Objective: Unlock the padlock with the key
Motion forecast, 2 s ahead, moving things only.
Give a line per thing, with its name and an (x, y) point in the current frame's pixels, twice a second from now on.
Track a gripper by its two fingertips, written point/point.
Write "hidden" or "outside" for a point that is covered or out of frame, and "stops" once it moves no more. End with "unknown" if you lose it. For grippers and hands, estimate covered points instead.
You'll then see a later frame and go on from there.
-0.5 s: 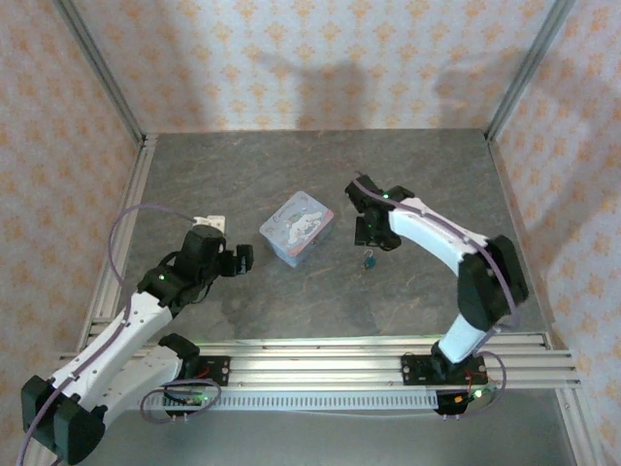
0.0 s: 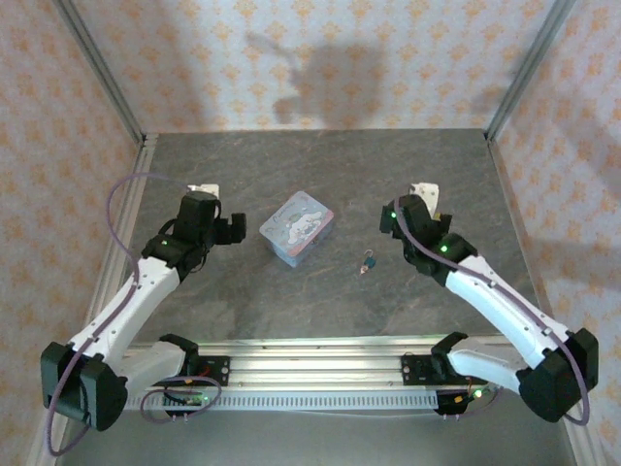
robot's left gripper: (199, 218)/(237, 219) (177, 229)/(214, 227) (185, 225)/(220, 223) (187, 215)/(221, 213) (187, 215)/(221, 213)
robot's right gripper: (395, 210)/(434, 216) (427, 220)/(464, 229) (424, 219)/(458, 229) (427, 212)/(459, 222) (427, 211)/(460, 222)

